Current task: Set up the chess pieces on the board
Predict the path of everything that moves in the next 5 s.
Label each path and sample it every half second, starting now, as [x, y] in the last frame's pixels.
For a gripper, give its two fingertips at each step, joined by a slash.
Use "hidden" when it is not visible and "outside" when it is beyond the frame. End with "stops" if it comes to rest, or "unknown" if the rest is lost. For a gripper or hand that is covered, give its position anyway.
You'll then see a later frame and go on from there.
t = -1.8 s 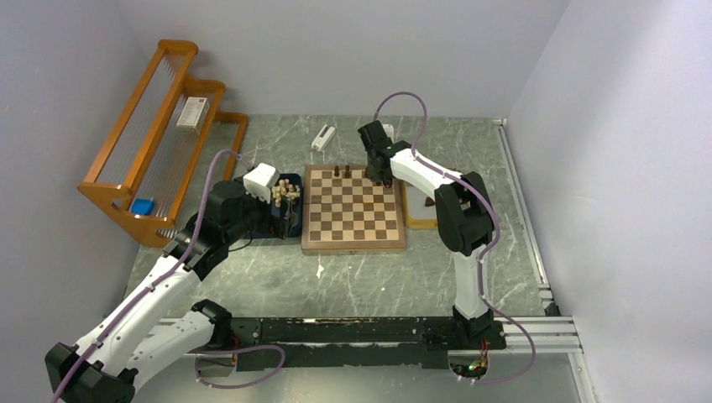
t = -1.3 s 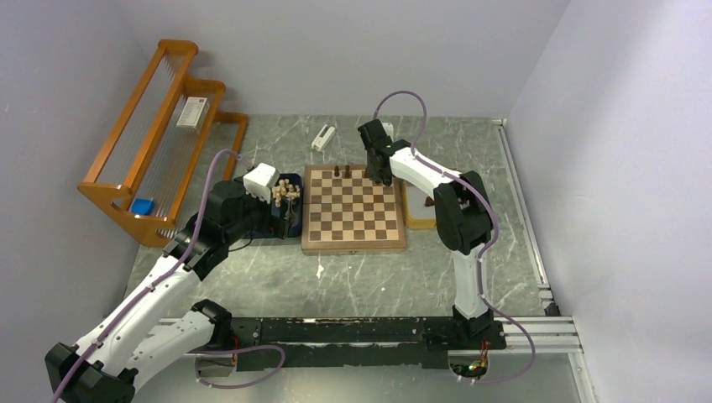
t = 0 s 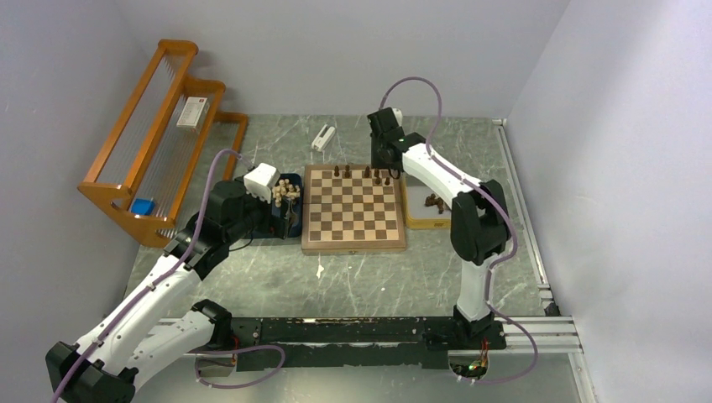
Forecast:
dark chess knight: hidden [454, 209] [454, 209] [454, 209] [454, 209] [454, 209] [452, 205] [450, 197] [440, 188] [415, 182] [388, 188]
robot's left gripper: [267, 202]/[296, 215] [268, 202]/[297, 216] [268, 202]/[297, 216] [268, 202]/[297, 216] [268, 202]/[297, 216] [268, 202]/[297, 216] [268, 202]/[297, 216] [268, 202]/[297, 216] [270, 202]/[299, 214] [307, 190]/[329, 195] [318, 168]/[340, 172]
robot's right gripper: [378, 164]/[386, 164] [422, 170]/[430, 171] [447, 190]/[456, 192] [447, 192]/[456, 194] [448, 196]/[454, 198] [449, 198]/[453, 199] [452, 191]/[456, 191] [451, 185]/[455, 186] [436, 179]/[440, 180] [418, 172]/[421, 174] [385, 182]/[388, 181]

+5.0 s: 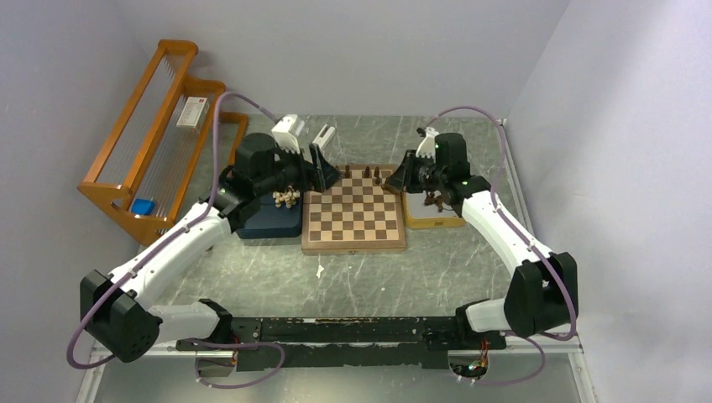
dark chess knight: [389, 187] [370, 196] [350, 206] [343, 209] stops
robot's left gripper: [320, 170]/[342, 174] [308, 175]/[326, 178] [311, 193]/[325, 195] [290, 186]/[310, 192] [280, 200]/[303, 211] [280, 200]/[304, 212] [279, 200]/[303, 212] [279, 200]/[303, 212] [279, 200]/[303, 212] [276, 199]/[301, 211] [290, 190]/[313, 198]
robot's right gripper: [387, 181]/[390, 182] [360, 191]/[362, 188] [357, 173]/[360, 171] [377, 162]/[381, 161] [392, 163]/[396, 163] [387, 164]/[391, 164] [387, 168]/[390, 167] [386, 168]/[390, 168] [384, 169]/[390, 169] [383, 164]/[392, 164] [391, 172]/[410, 172]

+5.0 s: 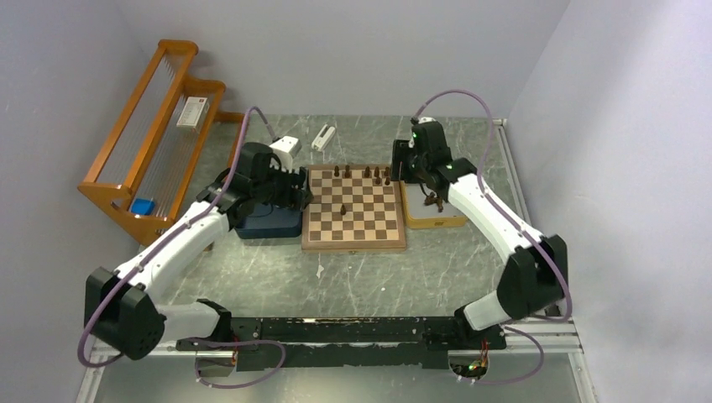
dark chess knight: [343, 209] [343, 209] hidden hidden hidden hidden hidden [323, 168] stops
robot's left gripper: [291, 189]/[314, 198] [329, 205]/[348, 213] [335, 206]/[352, 212] [341, 203]/[353, 207] [344, 206]/[349, 207] [345, 195]/[347, 195] [322, 160]/[324, 160] [324, 163]/[326, 163] [327, 167]/[329, 168] stops
robot's right gripper: [391, 172]/[411, 173] [399, 184]/[423, 184] [396, 191]/[420, 190] [397, 192]/[421, 192] stops

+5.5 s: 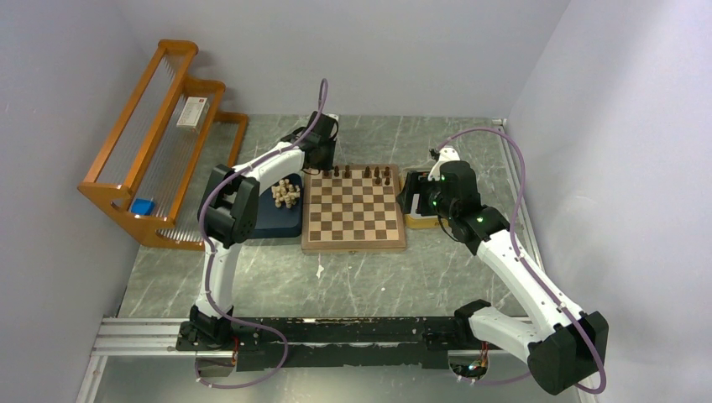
robot's left gripper: [328, 167]/[331, 167] [326, 168]/[333, 169] [324, 153]/[338, 155] [302, 150]/[324, 157] [287, 199]/[309, 211] [287, 199]/[309, 212] [287, 199]/[309, 212] [287, 199]/[309, 212] [287, 199]/[309, 212] [283, 197]/[306, 210] [281, 196]/[304, 208]
robot's right gripper: [398, 197]/[423, 196] [398, 197]/[423, 196] [399, 196]/[426, 196] [422, 190]/[438, 191] [446, 187]/[457, 188] [450, 189]/[457, 190] [448, 192]/[453, 193] [449, 194]/[453, 194] [453, 184]/[456, 185] [431, 175]/[434, 175] [382, 174]/[385, 174]

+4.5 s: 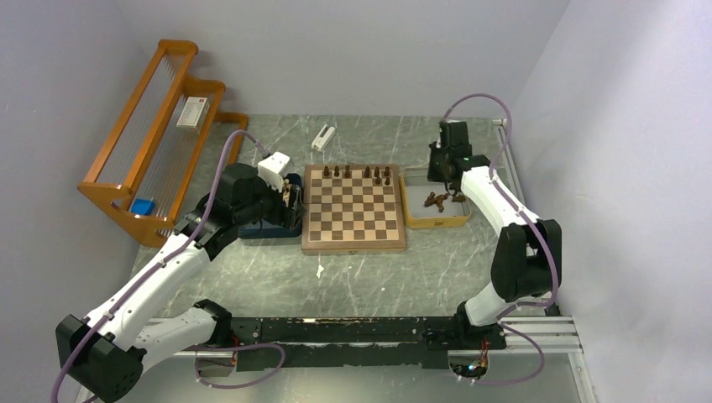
robot's right gripper: [430, 174]/[434, 175] [382, 174]/[385, 174] [362, 176]/[365, 176] [364, 177]/[367, 177] [366, 180]/[369, 180] [366, 179]/[369, 179] [366, 180]/[370, 179] [365, 179]/[371, 178] [366, 173]/[375, 172] [418, 166]/[426, 166] [435, 183]/[442, 182]

